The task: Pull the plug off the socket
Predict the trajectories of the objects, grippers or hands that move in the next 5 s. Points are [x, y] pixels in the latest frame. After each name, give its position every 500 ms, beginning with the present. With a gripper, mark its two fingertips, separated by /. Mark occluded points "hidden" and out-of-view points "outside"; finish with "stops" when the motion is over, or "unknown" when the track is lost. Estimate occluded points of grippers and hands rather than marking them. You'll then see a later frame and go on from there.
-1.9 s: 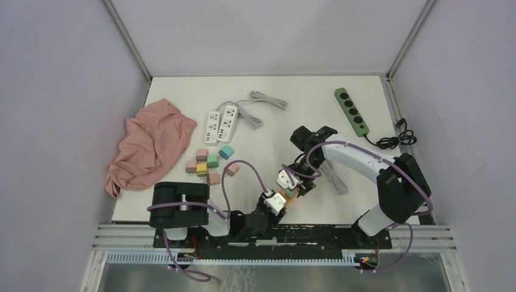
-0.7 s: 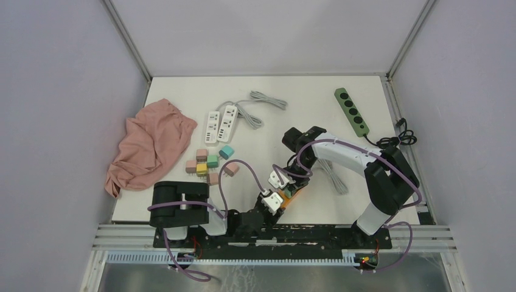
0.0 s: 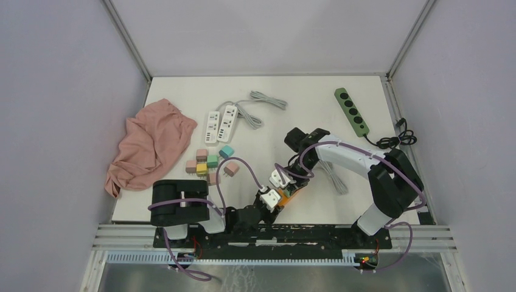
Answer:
green plug adapter: [289, 191] [289, 191] [289, 190] [289, 188] [290, 183] [290, 170] [288, 157] [286, 153] hidden hidden [289, 151]
robot's left gripper: [275, 195]/[284, 205] [276, 194]/[285, 204] [276, 195]/[284, 205] [275, 194]/[284, 204] [275, 194]/[284, 204] [272, 189]/[286, 205] [268, 173]/[285, 190] [263, 155]/[280, 163] [268, 154]/[286, 158] [280, 154]/[291, 157] [277, 157]/[287, 160]
robot's right gripper: [289, 195]/[284, 189] [291, 192]/[286, 186] [288, 195]/[283, 190] [290, 191]/[286, 185] [291, 187]/[287, 181] [292, 172]/[289, 166] [287, 152]/[288, 149] [284, 148]/[285, 149] stops

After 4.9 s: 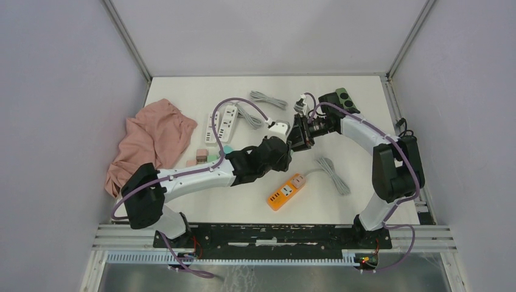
robot's left gripper: [280, 155]/[289, 158] [263, 166]/[273, 169] [248, 169]/[257, 171] [239, 173]/[248, 174] [235, 174]/[244, 176] [230, 174]/[246, 176] [241, 168]/[259, 171] [251, 170]/[268, 175] [257, 170]/[272, 178] stops
robot's right gripper: [282, 147]/[287, 151] [284, 148]/[288, 151] [285, 148]/[289, 151] [285, 148]/[289, 150] [285, 148]/[289, 150] [285, 147]/[290, 150] [286, 148]/[291, 149] [288, 148]/[293, 148] [290, 148]/[294, 147] [292, 148]/[297, 145] [302, 173]/[301, 155]

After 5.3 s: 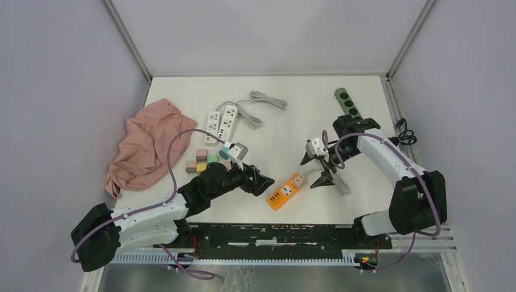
robot's left gripper: [260, 171]/[274, 180] [260, 172]/[274, 181] [260, 173]/[274, 182] [263, 177]/[275, 187] [267, 180]/[278, 197] [275, 184]/[285, 201] [279, 189]/[286, 199] stops
robot's right gripper: [309, 187]/[300, 165] [304, 188]/[296, 170] [301, 186]/[296, 177] [300, 186]/[296, 179] stops

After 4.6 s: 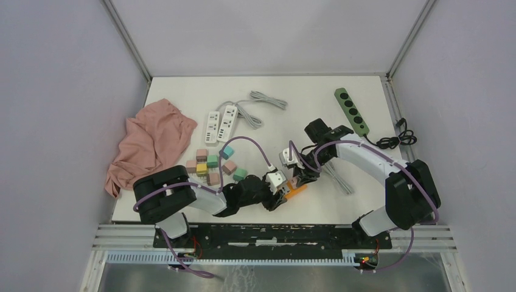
pink plug adapter: [296, 182] [296, 183] [295, 180] [298, 173] [293, 162] [287, 154] [287, 154] [288, 155] hidden hidden hidden
robot's left gripper: [281, 189]/[287, 199] [279, 190]/[286, 200] [278, 189]/[285, 199] [275, 181]/[286, 196] [263, 167]/[278, 183] [261, 164]/[280, 175] [266, 162]/[285, 170] [276, 156]/[292, 160] [282, 157]/[292, 160] [255, 164]/[265, 166] [236, 160]/[246, 161]
robot's right gripper: [296, 185]/[293, 179] [297, 191]/[293, 184] [296, 184]/[292, 178] [300, 178]/[297, 172] [292, 162]/[292, 158] [286, 153]/[288, 152] [286, 154]/[288, 153] [286, 154]/[288, 154] [286, 155]/[289, 154] [286, 155]/[293, 152] [288, 155]/[295, 152]

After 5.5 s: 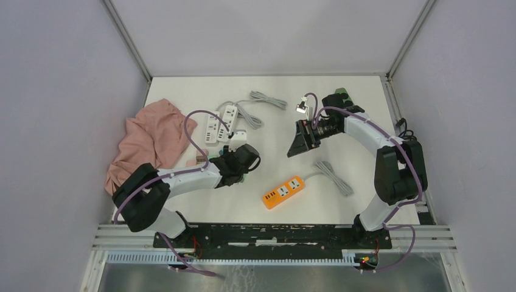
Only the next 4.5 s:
robot's left gripper: [232, 162]/[242, 162] [229, 162]/[242, 162] [228, 157]/[245, 156] [237, 152]/[258, 153] [226, 127]/[248, 130] [222, 106]/[245, 114] [221, 102]/[245, 112] [219, 108]/[242, 118] [222, 112]/[245, 123] [221, 113]/[244, 123]
robot's right gripper: [288, 155]/[295, 152] [288, 154]/[296, 152] [289, 154]/[296, 151] [294, 152]/[302, 146] [321, 134]/[337, 115] [337, 121]/[360, 100] [341, 115]/[366, 96] [339, 119]/[362, 101] stops

